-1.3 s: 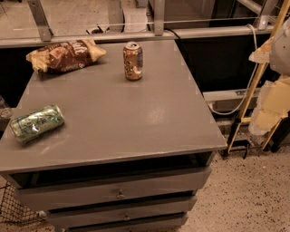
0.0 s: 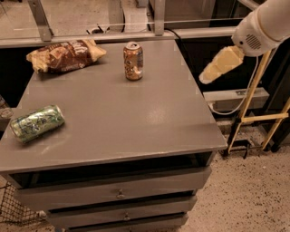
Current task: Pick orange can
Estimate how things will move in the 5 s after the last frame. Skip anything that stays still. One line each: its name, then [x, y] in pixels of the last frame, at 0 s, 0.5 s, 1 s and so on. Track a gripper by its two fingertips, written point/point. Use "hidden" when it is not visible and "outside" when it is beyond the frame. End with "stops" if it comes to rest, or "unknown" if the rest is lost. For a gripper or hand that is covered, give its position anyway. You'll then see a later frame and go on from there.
orange can: [133, 61] [133, 61] [133, 61] [133, 61] [133, 61] [133, 61] [133, 61] [133, 61] [133, 61] [131, 59] [132, 52]
robot gripper: [203, 80]/[211, 69] [185, 70]/[192, 60] [167, 61]/[174, 52] [156, 60]/[162, 50] [148, 59]/[154, 49] [137, 65]/[144, 53] [132, 67]/[139, 54] [129, 67]/[136, 53] [131, 63]/[135, 54] [130, 61]/[133, 52] [133, 55]/[135, 47]

